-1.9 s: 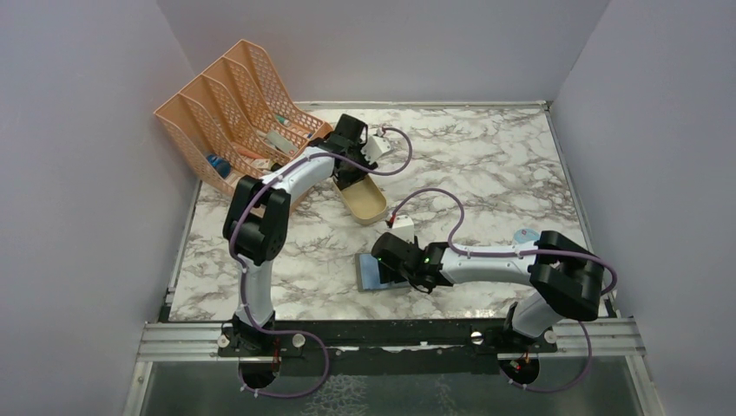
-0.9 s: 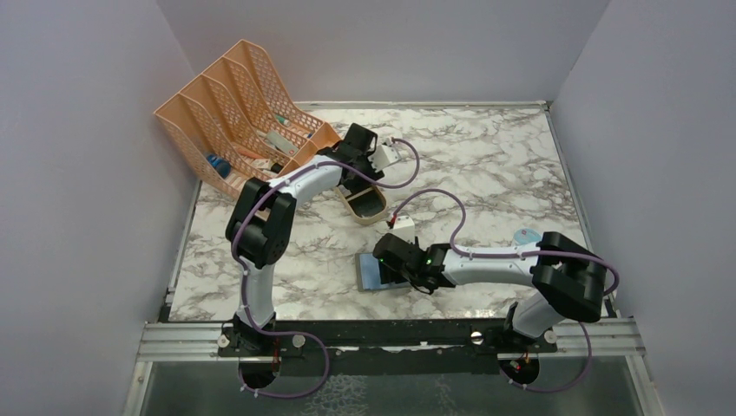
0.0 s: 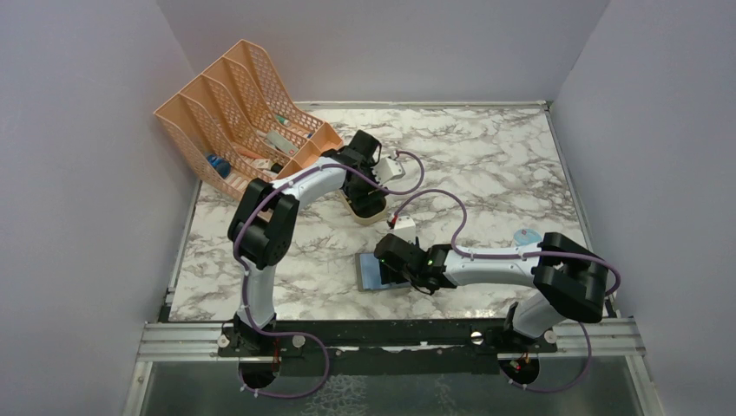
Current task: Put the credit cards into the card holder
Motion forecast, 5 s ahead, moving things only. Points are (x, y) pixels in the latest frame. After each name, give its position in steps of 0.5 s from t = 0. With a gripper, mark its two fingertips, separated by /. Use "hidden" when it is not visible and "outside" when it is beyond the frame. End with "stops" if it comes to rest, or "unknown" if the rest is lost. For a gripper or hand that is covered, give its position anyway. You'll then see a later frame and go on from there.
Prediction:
robot's left gripper: (356, 186)/(364, 205) (360, 184)/(367, 198) (358, 178)/(367, 196) (349, 171)/(361, 194) (363, 188)/(373, 212) (357, 175)/(367, 197) (358, 178)/(365, 194) (356, 180)/(364, 197) stops

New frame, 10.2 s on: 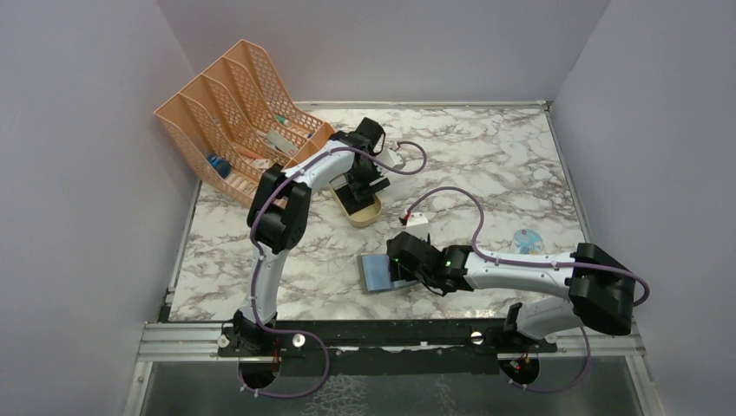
black credit card: (355, 198) (353, 194) (354, 194) (354, 193) (353, 191) (358, 201) (363, 225) (367, 248) (373, 258) (378, 264) (381, 267)
robot's left gripper: (352, 182)/(361, 200) (351, 181)/(358, 193) (353, 180)/(358, 191) (353, 180)/(357, 188) (357, 186)/(357, 186) (359, 173)/(359, 173) (363, 204)/(363, 204) (365, 241)/(365, 241) (381, 251)/(381, 251) (378, 259)/(378, 259) (378, 260)/(378, 260)
robot's right gripper: (390, 266)/(410, 263) (390, 266)/(410, 262) (390, 266)/(410, 262) (390, 265)/(410, 261) (390, 265)/(410, 262) (392, 266)/(410, 263) (400, 265)/(414, 262) (406, 269)/(419, 267) (402, 275)/(415, 273) (407, 266)/(420, 264) (415, 270)/(423, 269)

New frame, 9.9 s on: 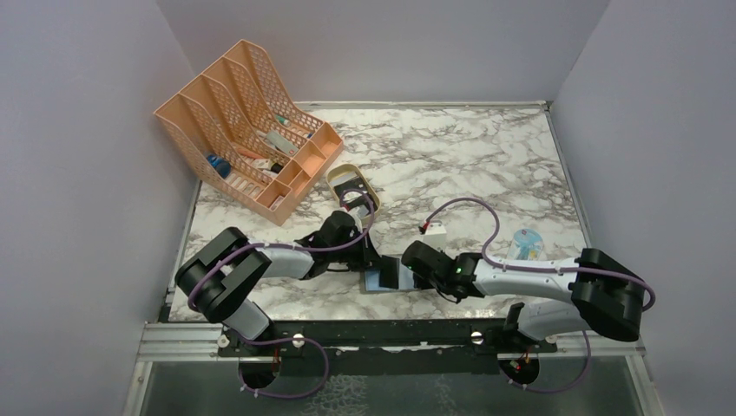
robot's left gripper: (385, 264)/(385, 264) (383, 262)/(383, 262) (382, 263)/(382, 263) (386, 263)/(386, 263) (375, 262)/(386, 261) (380, 263)/(391, 262) (391, 270)/(400, 269) (392, 272)/(406, 271) (380, 248)/(399, 250) (342, 184)/(363, 192) (350, 174)/(368, 189)
robot's right gripper: (414, 276)/(421, 275) (413, 276)/(420, 276) (411, 276)/(418, 276) (408, 276)/(415, 276) (409, 277)/(416, 277) (410, 278)/(416, 278) (411, 277)/(417, 277) (416, 275)/(425, 274) (405, 265)/(416, 264) (387, 267)/(398, 266) (385, 268)/(396, 265)

